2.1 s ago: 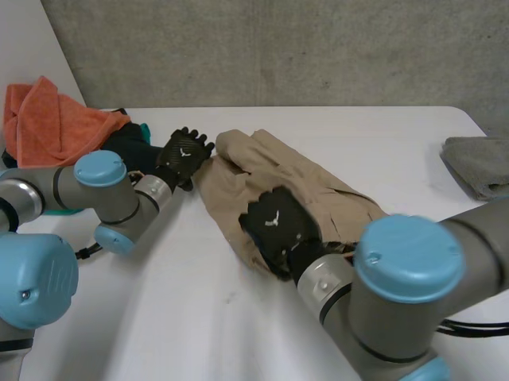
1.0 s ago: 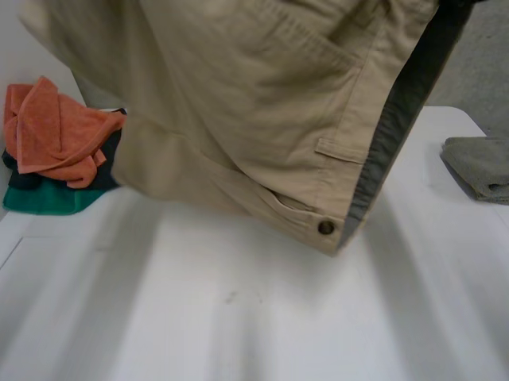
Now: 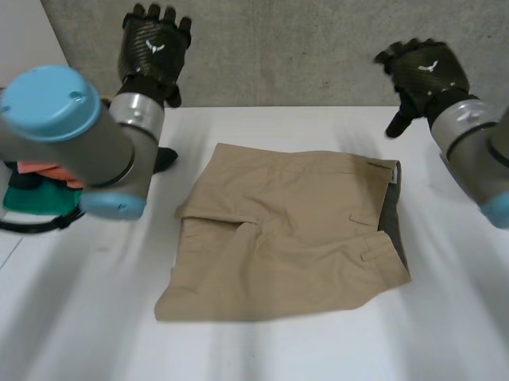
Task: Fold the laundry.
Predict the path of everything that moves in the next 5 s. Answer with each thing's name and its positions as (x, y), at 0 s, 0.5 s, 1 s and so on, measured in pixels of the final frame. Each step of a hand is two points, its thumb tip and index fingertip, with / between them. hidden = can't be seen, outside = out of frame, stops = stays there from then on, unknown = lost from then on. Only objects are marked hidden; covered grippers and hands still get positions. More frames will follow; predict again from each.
khaki shorts: (285, 233) (285, 233) (285, 221) (289, 209) (296, 190) (294, 181) (282, 187) (274, 205) (280, 242) (294, 190) (292, 198)
left robot hand: (175, 104)/(187, 19) (185, 333)/(213, 274) (186, 307)/(208, 258) (184, 253)/(200, 218) (170, 164)/(181, 138) (170, 124)/(180, 97) (174, 188)/(187, 157) (177, 252)/(193, 219) (182, 274)/(200, 242) (204, 152)/(211, 118) (197, 180)/(209, 135)
right robot hand: (391, 133)/(376, 59) (394, 306)/(367, 278) (391, 283)/(358, 242) (399, 233)/(379, 207) (420, 159)/(403, 135) (407, 132)/(393, 109) (384, 183)/(368, 160) (373, 237)/(354, 212) (397, 262)/(377, 239) (368, 174)/(359, 155) (372, 212)/(363, 187)

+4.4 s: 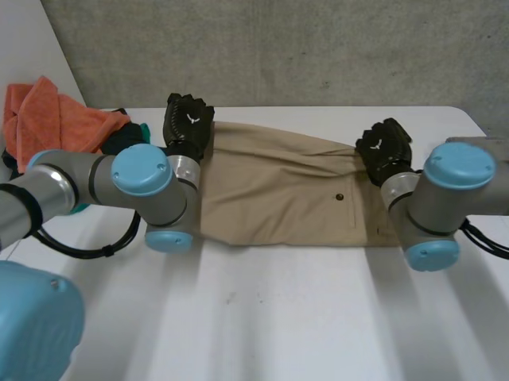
khaki shorts: (294, 189) (292, 196) (290, 204) (307, 209) (280, 219) (272, 221) (272, 221) (271, 219) (282, 193) (354, 95) (491, 141)
left robot hand: (205, 147)/(212, 115) (198, 175)/(210, 131) (191, 202)/(208, 148) (180, 193)/(197, 123) (180, 163)/(190, 86) (233, 224)/(246, 157) (244, 221)/(268, 152) (267, 207)/(316, 123) (258, 200)/(305, 118) (242, 184)/(283, 102) (243, 190)/(284, 110)
right robot hand: (367, 167)/(359, 148) (371, 204)/(362, 181) (375, 242)/(365, 213) (354, 185)/(339, 161) (271, 200)/(237, 141) (298, 226)/(276, 167) (320, 217)/(300, 154) (302, 263)/(276, 200) (304, 209)/(290, 170) (375, 79)/(371, 49) outside

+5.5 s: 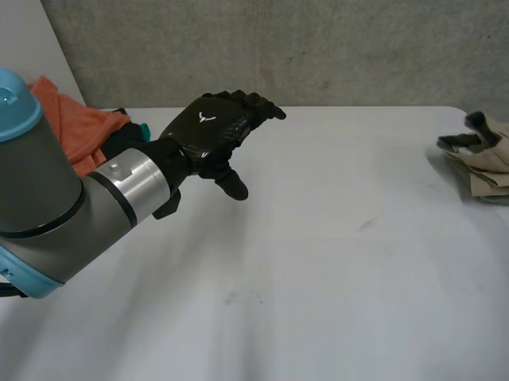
orange towel: (57, 132) (57, 132) (57, 132) (57, 132) (57, 132) (57, 132) (58, 125) (238, 199) (310, 229) (310, 227) (311, 217)
left robot hand: (243, 196)/(284, 116) (243, 191)/(284, 110) (171, 142)/(184, 60) (97, 130)/(96, 73) (65, 141)/(71, 110) (78, 174)/(86, 130) (76, 133)/(80, 104) (225, 180)/(246, 112) (256, 208)/(279, 136) (226, 215)/(246, 159) (227, 211)/(245, 168)
right robot hand: (471, 119)/(497, 141) outside (420, 117)/(412, 32) (389, 173)/(369, 96) (356, 229)/(327, 162) (356, 233)/(327, 164) (357, 236)/(328, 169) (392, 216)/(373, 149) (373, 239)/(355, 170) (328, 260)/(314, 201) (328, 195)/(323, 163)

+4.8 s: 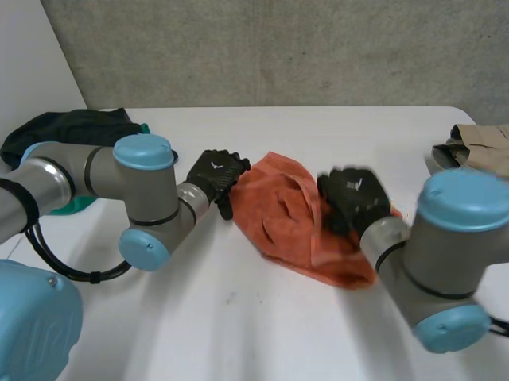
orange towel: (310, 222) (311, 210) (285, 151) (245, 148) (243, 186) (245, 190) (235, 179) (249, 190) (275, 219) (283, 103) (270, 152)
left robot hand: (227, 217)/(248, 166) (227, 202)/(239, 172) (188, 112)/(191, 91) (176, 129)/(178, 98) (187, 181)/(190, 146) (186, 160)/(188, 129) (182, 121)/(183, 94) (157, 148)/(157, 126) (161, 206)/(172, 178) outside (172, 213)/(188, 172)
right robot hand: (330, 222)/(321, 190) (326, 155)/(326, 121) (368, 90)/(364, 59) (379, 146)/(355, 108) (365, 243)/(337, 186) (342, 259)/(330, 194) (302, 236)/(313, 175) (394, 194)/(400, 175) (416, 207)/(403, 187) outside (394, 206)/(379, 176)

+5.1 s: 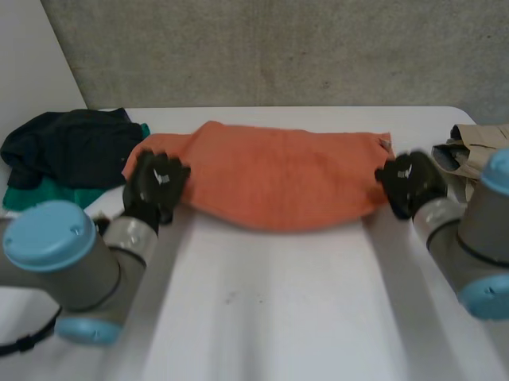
orange towel: (266, 175) (278, 196) (278, 197) (278, 199) (278, 199) (287, 223) (282, 204) (286, 209) (286, 209) (294, 214) (302, 220)
left robot hand: (172, 213)/(188, 172) (148, 254)/(170, 190) (152, 239)/(181, 192) (156, 227)/(188, 194) (155, 226)/(183, 202) (126, 236)/(148, 204) (137, 184)/(146, 159) (149, 184)/(160, 122) (157, 210)/(165, 140) (146, 197)/(153, 123) (135, 185)/(140, 107)
right robot hand: (394, 206)/(379, 176) (425, 226)/(415, 198) (424, 229)/(413, 203) (423, 232)/(412, 207) (425, 235)/(413, 208) (451, 237)/(430, 211) (412, 167)/(402, 149) (411, 159)/(402, 98) (439, 241)/(422, 195) (420, 206)/(400, 169) (402, 171)/(379, 143)

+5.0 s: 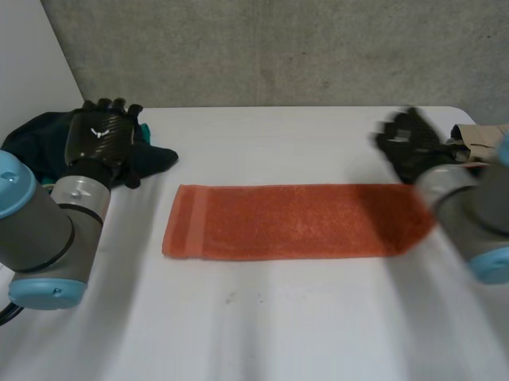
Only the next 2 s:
orange towel: (302, 220) (253, 219) stops
left robot hand: (135, 185)/(140, 107) (128, 181)/(129, 104) (194, 227)/(210, 160) (188, 228)/(202, 172) (192, 224)/(206, 166)
right robot hand: (402, 171)/(379, 143) (163, 242)/(146, 230) (279, 253)/(261, 208) (326, 263)/(305, 205) (327, 270)/(304, 211)

